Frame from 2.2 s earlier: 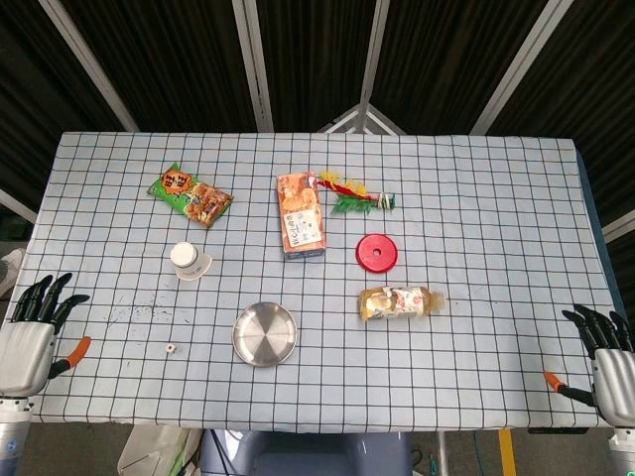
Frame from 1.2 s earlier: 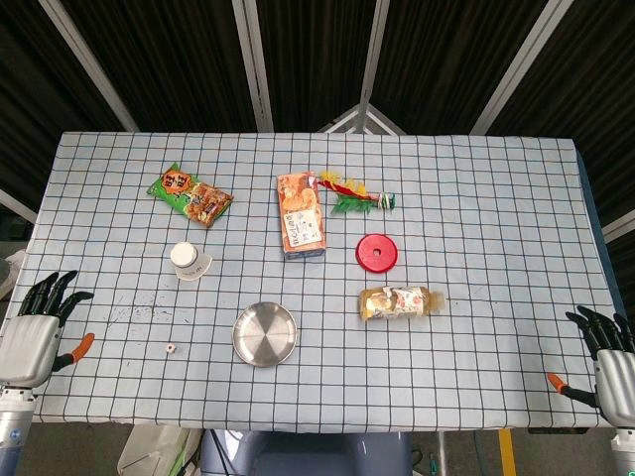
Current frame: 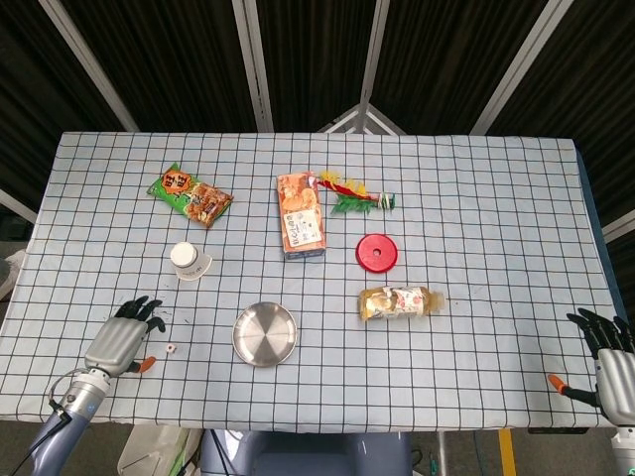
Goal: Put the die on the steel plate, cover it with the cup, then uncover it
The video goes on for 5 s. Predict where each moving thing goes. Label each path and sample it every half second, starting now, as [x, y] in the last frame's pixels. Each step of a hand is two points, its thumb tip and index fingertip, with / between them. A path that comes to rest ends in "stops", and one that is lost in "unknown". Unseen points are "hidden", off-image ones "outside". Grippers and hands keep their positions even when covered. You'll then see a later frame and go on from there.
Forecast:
small white die: [171, 348] [171, 348] [171, 348] [170, 349] [175, 347] [203, 339] [248, 333] [264, 333] [266, 337] stops
left robot hand: [154, 359]/[163, 330] [165, 357]/[174, 332] [168, 356]/[173, 339] [169, 355]/[172, 343] [173, 352]/[176, 341] [201, 344]/[204, 334] [246, 338]/[250, 328] [262, 338]/[265, 328] [263, 342]/[268, 332] [239, 327]/[252, 283] [202, 293]/[214, 234]
right robot hand: [550, 376]/[568, 315] [552, 376]/[570, 315] [553, 375]/[572, 315] [554, 375]/[573, 315] [552, 375]/[571, 316] [553, 375]/[571, 316] [557, 374]/[577, 315] [559, 374]/[581, 314] stops

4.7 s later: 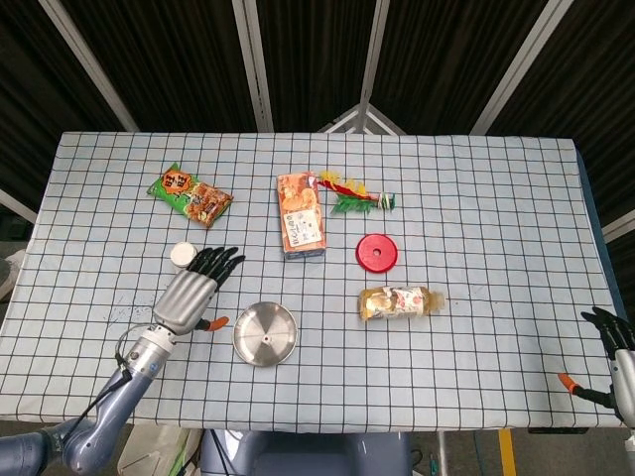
white paper cup: [190, 261] [190, 261] [190, 261] [190, 261] [190, 261] [193, 260] [230, 285] [260, 320] [268, 333] stops
left robot hand: [226, 319]/[244, 258] [186, 276]/[193, 218] [189, 272]/[198, 222] [189, 273]/[196, 240] [188, 272]/[193, 246] [191, 271]/[195, 245] [223, 296]/[233, 269] [254, 331]/[269, 303] [264, 345]/[284, 315] [266, 351]/[292, 314] [256, 354]/[289, 306]
right robot hand: [559, 375]/[581, 314] [561, 375]/[582, 315] [559, 375]/[580, 315] [558, 376]/[579, 316] [557, 376]/[578, 316] [556, 376]/[577, 316] [557, 375]/[578, 316] [561, 375]/[584, 315] [565, 374]/[589, 315] stops

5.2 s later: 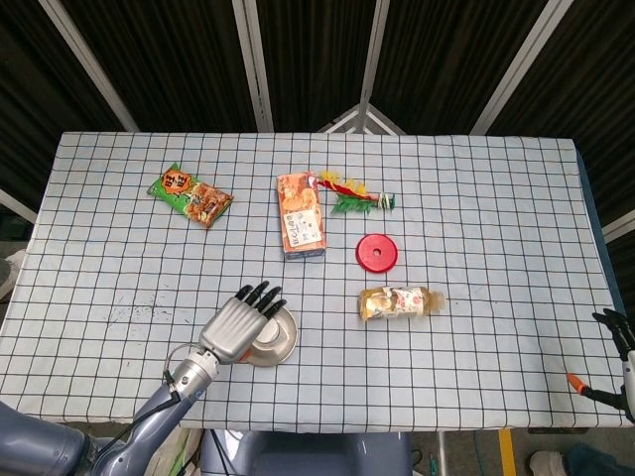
white paper cup: [268, 332] [268, 332] [268, 332] [267, 331] [267, 330] [266, 328] [268, 330] [271, 346] [270, 349] [266, 336] [266, 338]
round steel plate: [265, 334] [265, 334] [265, 334] [265, 334] [265, 334] [265, 334] [265, 334] [268, 341] [270, 350] [269, 347] [268, 345]
left robot hand: [249, 353]/[285, 302] [249, 348]/[276, 304] [260, 351]/[286, 313] [262, 347]/[281, 317] [262, 344]/[278, 317] [261, 341]/[277, 315] [263, 343]/[279, 319] [266, 361]/[282, 337] [268, 363]/[282, 341] [264, 349]/[278, 328] [264, 351]/[279, 330]

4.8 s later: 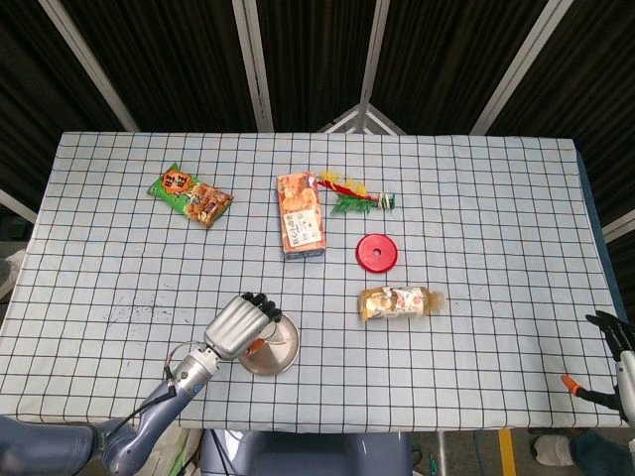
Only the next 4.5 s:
white paper cup: [265, 328] [268, 352] [257, 356] [260, 334] [256, 334] [206, 282] [193, 264] stops
left robot hand: [262, 342]/[278, 320] [267, 365]/[282, 344] [255, 370]/[270, 349] [259, 347]/[273, 327] [256, 347]/[268, 325] [205, 294]/[214, 272] [195, 274]/[201, 253] [193, 276]/[200, 247] [177, 299]/[184, 237] [125, 327]/[119, 270]

